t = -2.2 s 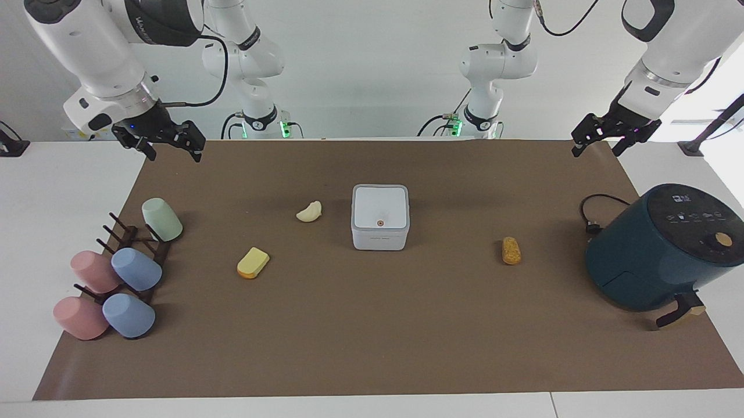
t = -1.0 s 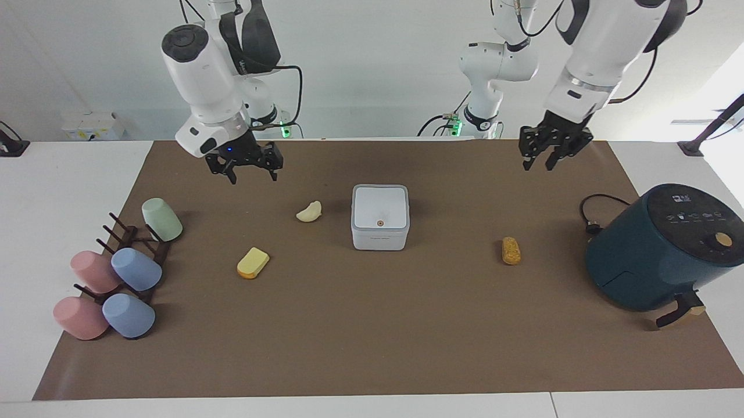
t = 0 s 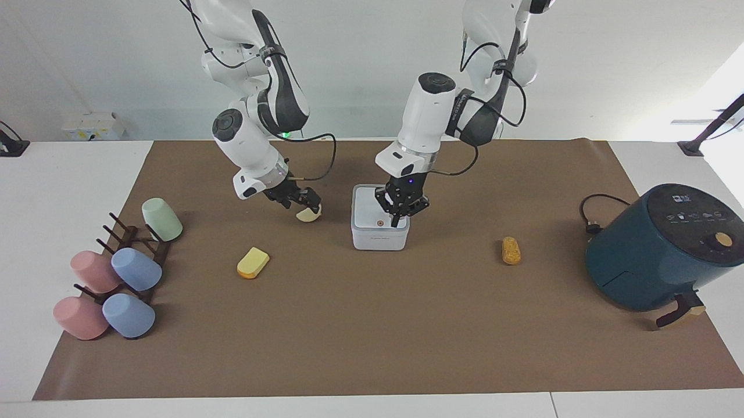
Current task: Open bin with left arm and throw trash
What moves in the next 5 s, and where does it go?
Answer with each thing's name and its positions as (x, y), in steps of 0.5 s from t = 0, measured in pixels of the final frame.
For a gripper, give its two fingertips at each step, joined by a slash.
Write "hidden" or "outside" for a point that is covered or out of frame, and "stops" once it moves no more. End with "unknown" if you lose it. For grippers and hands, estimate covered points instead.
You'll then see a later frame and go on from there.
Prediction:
white bin lid: (380, 207) (380, 207) (380, 203) (380, 187) (380, 180) stops
cream dumpling: (309, 211) (309, 211) (308, 212) (311, 209) (329, 209) (356, 210) (382, 211) (395, 221) stops
robot's left gripper: (393, 227)/(393, 227) (378, 229)/(378, 229) (384, 218)/(385, 218) (444, 189)/(445, 189) (502, 189)/(527, 187) (548, 167)/(584, 166) (569, 146)/(607, 144) (568, 150)/(605, 148) (533, 188)/(569, 186) (502, 229)/(534, 227) (497, 251)/(527, 249)
robot's right gripper: (290, 207)/(317, 212) (295, 208)/(319, 214) (300, 210)/(322, 215) (313, 210)/(318, 212) (323, 205)/(325, 206) (390, 209)/(392, 209) (378, 206)/(397, 212) (364, 206)/(393, 213) (298, 237)/(334, 234) (251, 251)/(284, 252) (239, 259)/(272, 261)

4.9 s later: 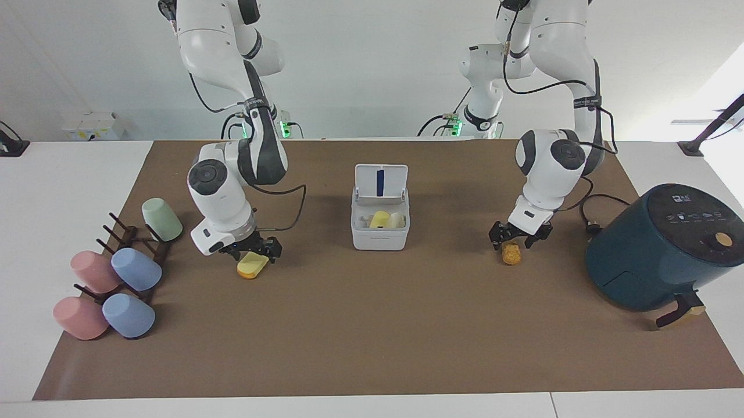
yellow cake piece: (252, 262) (252, 264) (250, 264) (251, 260) (262, 247) (293, 231) (366, 213) (387, 206) (378, 205) (372, 212) (372, 212)
orange fried nugget: (510, 251) (514, 254) (483, 233) (418, 212) (386, 214) (365, 208) stops
robot's left gripper: (497, 249)/(527, 247) (506, 255)/(519, 255) (479, 233)/(493, 233) (403, 209)/(417, 209) (381, 208)/(408, 210) (409, 210)/(443, 209) (494, 212)/(529, 208) (555, 191)/(592, 187) (572, 163)/(611, 160) stops
robot's right gripper: (240, 258)/(272, 261) (238, 261)/(270, 264) (247, 263)/(264, 264) (251, 257)/(255, 257) (263, 242)/(266, 242) (288, 225)/(291, 225) (384, 206)/(387, 206) (393, 201)/(395, 202) (380, 195)/(401, 203) (375, 194)/(401, 204) (330, 190)/(365, 196)

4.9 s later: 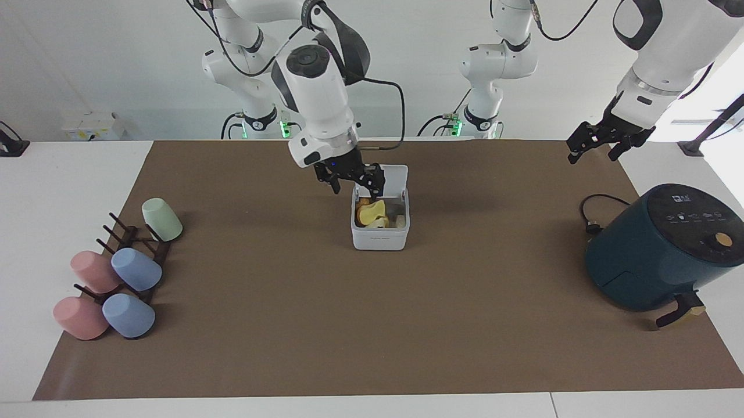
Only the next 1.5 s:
robot's right gripper: (341, 193)/(375, 198) (221, 162)/(262, 164) (187, 162)/(229, 162) (164, 165)/(205, 166)

